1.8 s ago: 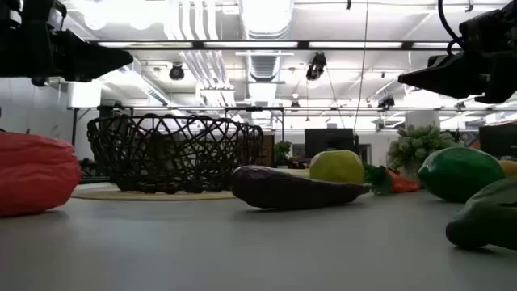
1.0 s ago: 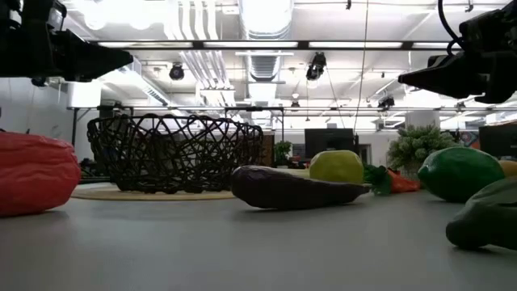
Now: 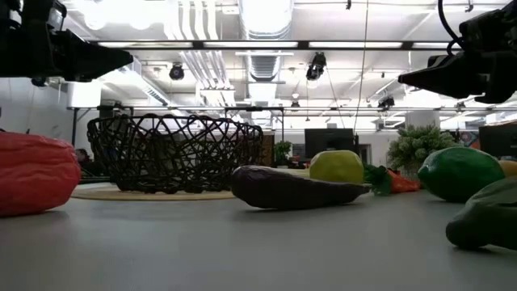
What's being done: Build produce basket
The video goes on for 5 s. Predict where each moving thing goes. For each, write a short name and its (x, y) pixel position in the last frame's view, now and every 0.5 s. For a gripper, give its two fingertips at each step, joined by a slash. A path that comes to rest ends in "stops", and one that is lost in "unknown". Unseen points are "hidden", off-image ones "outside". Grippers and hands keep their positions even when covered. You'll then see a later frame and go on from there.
robot's left gripper: (133, 68)/(130, 67) (133, 67)/(130, 65) (131, 45)/(125, 31) (131, 35)/(125, 14) outside outside outside outside outside outside outside
robot's right gripper: (400, 95)/(399, 95) (397, 94)/(396, 95) (397, 94)/(396, 95) (397, 93)/(396, 94) (395, 82)/(394, 82) stops

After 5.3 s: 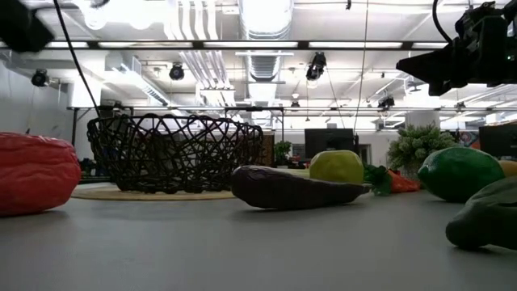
red-orange mango: hidden hidden hidden (199, 123) (197, 141) (193, 153) (188, 164) (189, 166) stops
robot's left gripper: outside outside (181, 33)/(180, 18) (199, 106)/(194, 105) (197, 139)/(187, 141) (189, 152)/(183, 155) (188, 159)/(181, 162) (190, 157)/(181, 162) (208, 109)/(204, 112) outside outside
robot's right gripper: (395, 79)/(394, 80) (395, 79)/(394, 80) (395, 80)/(394, 81) (395, 81)/(394, 82) (395, 81)/(394, 82) (395, 83)/(394, 84) (395, 83)/(394, 84) (395, 84)/(394, 84) (395, 84)/(394, 84) (394, 86)/(394, 87) (395, 53)/(395, 54)

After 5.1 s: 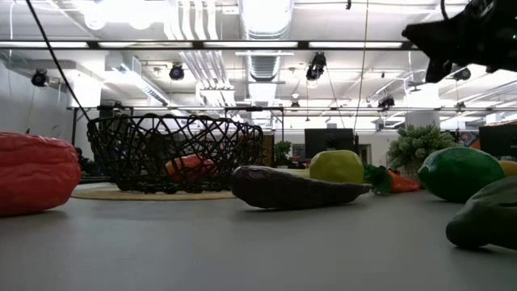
yellow-green round fruit: (336, 171) (336, 171) (336, 171) (336, 171) (336, 171) (336, 171) (336, 171) (336, 171) (335, 170) (334, 169) (300, 112)
robot's right gripper: (396, 44)/(395, 46) (392, 12)/(391, 14) outside outside (291, 18)/(290, 20) (308, 85)/(309, 86) (326, 123)/(326, 121) (340, 147)/(337, 142) (333, 166)/(332, 164) (332, 161)/(332, 160) (303, 98)/(308, 105)

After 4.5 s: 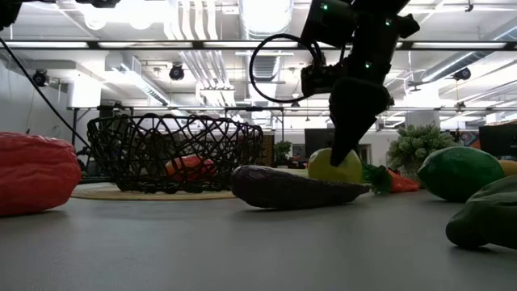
yellow-green round fruit: (334, 169) (300, 112) (266, 55) (240, 42) (221, 62) (219, 106) (218, 129) (218, 145) (219, 161) (221, 163) (224, 164)
robot's right gripper: (332, 161)/(332, 160) (303, 98)/(308, 105) (259, 32)/(268, 48) (235, 13)/(244, 31) (218, 50)/(227, 61) (214, 99)/(223, 103) (215, 120)/(224, 122) (213, 135)/(222, 135) (213, 152)/(222, 150) (212, 153)/(223, 150) (215, 141)/(227, 139)

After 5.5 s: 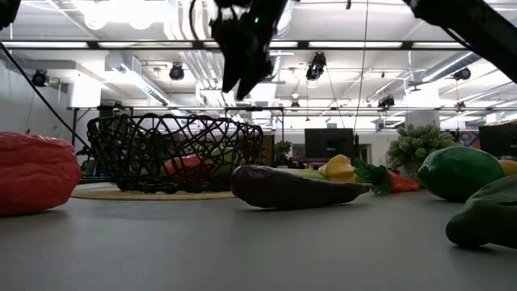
pale green celery stalk: (313, 176) (313, 176) (313, 176) (313, 176) (313, 176) (313, 176) (313, 176) (313, 176) (315, 177) (314, 172) (311, 148)
robot's right gripper: (228, 90)/(240, 97) (253, 51)/(266, 64) (283, 48)/(296, 57) (296, 57)/(296, 59) (291, 94)/(287, 95) (298, 144)/(297, 141) (305, 169)/(304, 164) (308, 180)/(307, 174) (310, 181)/(310, 178) (310, 179)/(310, 178) (310, 143)/(310, 142)

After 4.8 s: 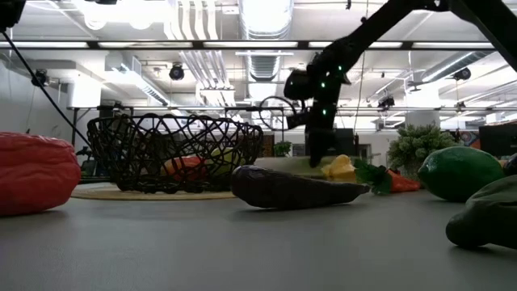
pale green celery stalk: (313, 168) (306, 116) (286, 73) (236, 69) (208, 90) (210, 112) (213, 119) (214, 123) (216, 125) (218, 119) (222, 132)
robot's right gripper: (311, 163)/(311, 162) (303, 105)/(302, 103) (291, 59)/(287, 56) (245, 51)/(241, 46) (219, 73)/(216, 69) (223, 94)/(220, 91) (232, 111)/(227, 107) (234, 114)/(225, 105) (234, 105)/(225, 95) (237, 100)/(228, 91) (240, 103)/(226, 88)

